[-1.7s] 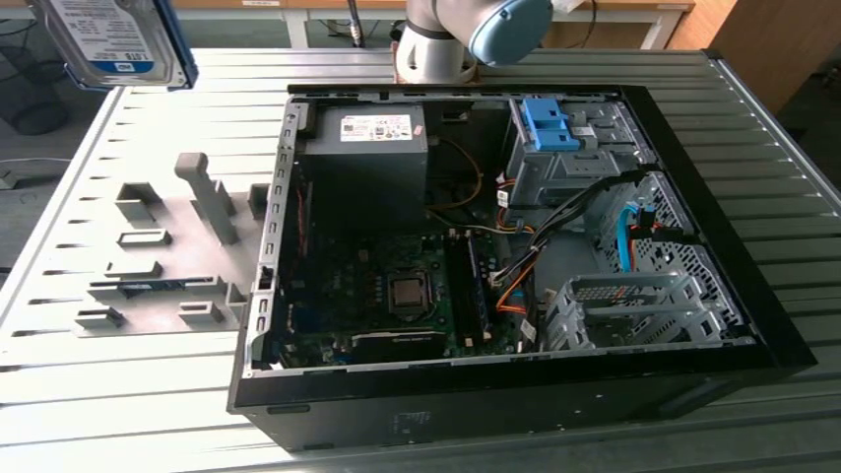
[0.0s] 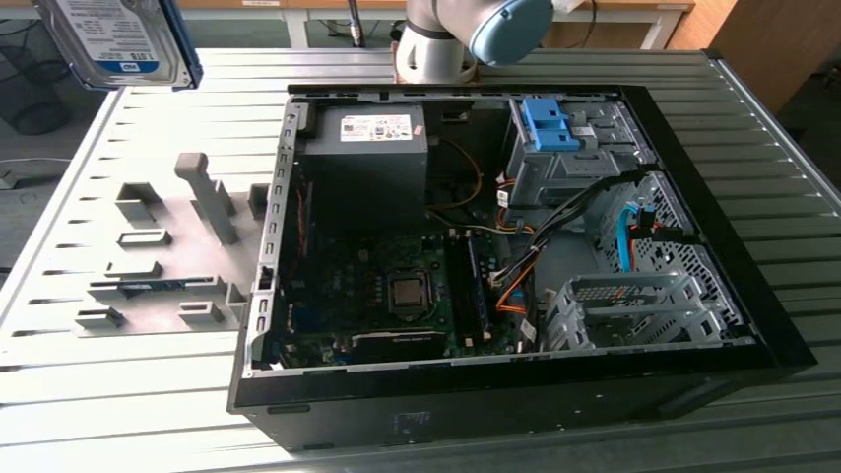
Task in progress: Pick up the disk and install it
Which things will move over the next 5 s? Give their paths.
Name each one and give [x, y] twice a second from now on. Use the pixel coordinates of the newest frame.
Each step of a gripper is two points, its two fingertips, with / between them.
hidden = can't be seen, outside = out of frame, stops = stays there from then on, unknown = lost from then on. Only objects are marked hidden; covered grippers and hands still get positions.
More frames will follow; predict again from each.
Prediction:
hard disk drive in blue caddy: [108, 25] [115, 25] [127, 25] [131, 25] [133, 25] [133, 25] stops

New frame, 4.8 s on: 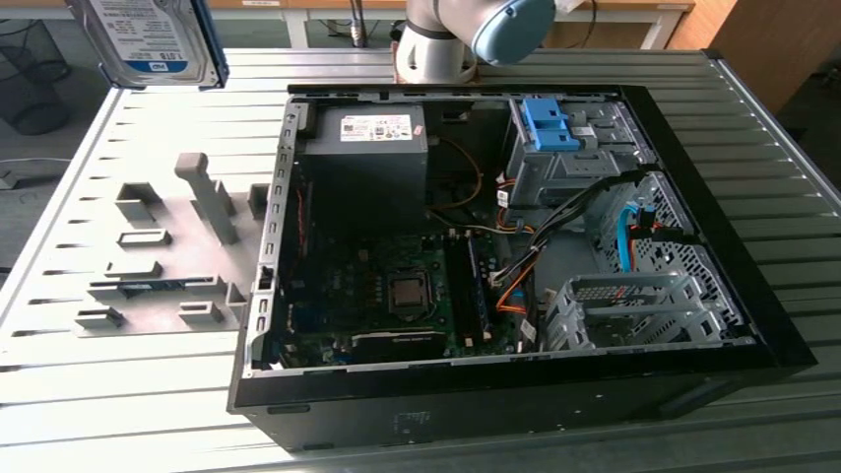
hard disk drive in blue caddy: [139, 25] [141, 25] [143, 25] [145, 25] [146, 25] [148, 25] [150, 25] [152, 25] stops

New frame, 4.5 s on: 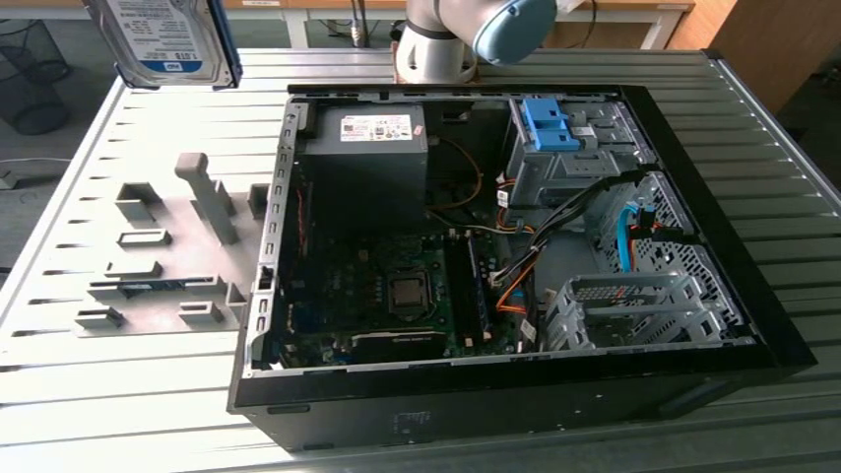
hard disk drive in blue caddy: [155, 25] [157, 25] [159, 25] [160, 25] [162, 25] [163, 25] [165, 25] [167, 25] stops

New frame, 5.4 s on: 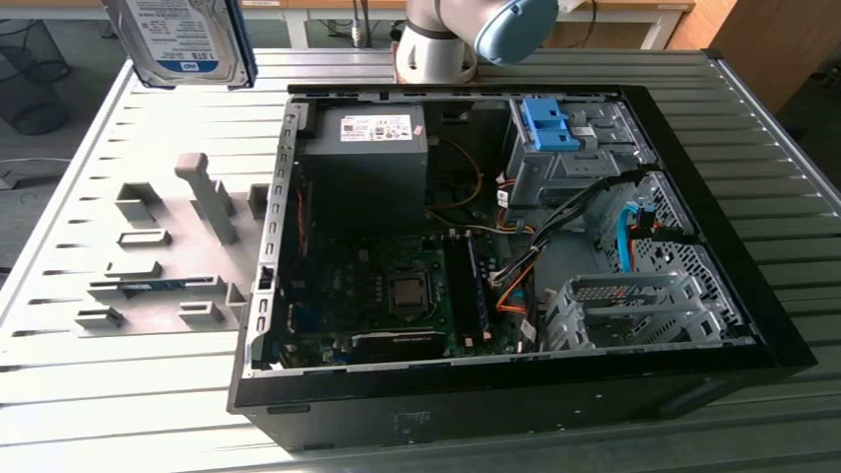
hard disk drive in blue caddy: [173, 25] [175, 25] [176, 25] [178, 25] [181, 25] [186, 25] [191, 25] [196, 25] [200, 27] [201, 31] [203, 35]

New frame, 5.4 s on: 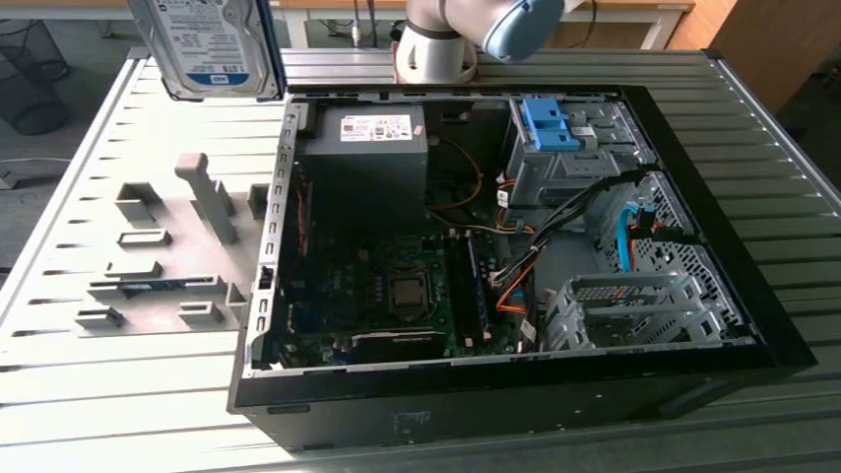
hard disk drive in blue caddy: [205, 38] [203, 43] [204, 43] [202, 53] [204, 57] [208, 58] [211, 58] [214, 58] stops
gripper: outside outside outside outside/[145, 6] outside/[149, 9] outside/[151, 10] outside/[153, 10] outside/[157, 10] outside/[160, 10] stops

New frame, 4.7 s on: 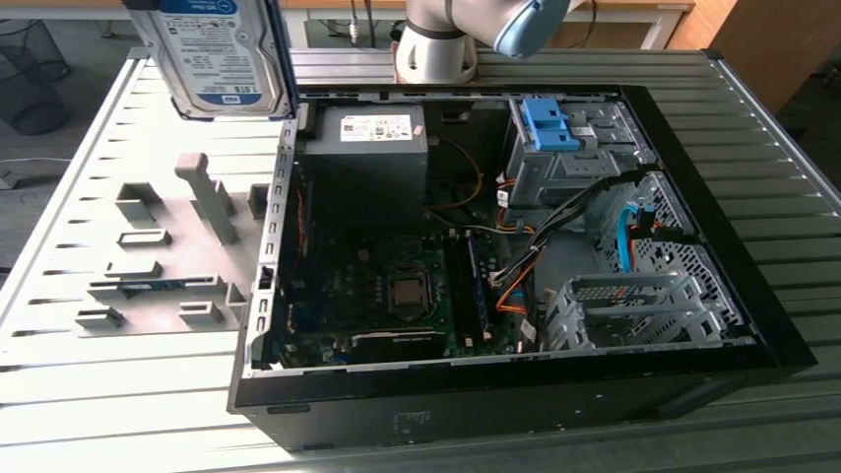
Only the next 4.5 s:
hard disk drive in blue caddy: [218, 58] [221, 58] [223, 58] [226, 58] [228, 58] [230, 58] [232, 58] [233, 58] [235, 58] [242, 58]
gripper: outside/[162, 10] outside/[166, 10] outside/[170, 10] outside/[172, 10] outside/[173, 10] outside/[175, 10] outside/[177, 10] outside/[180, 10] outside/[182, 10] outside/[191, 10]

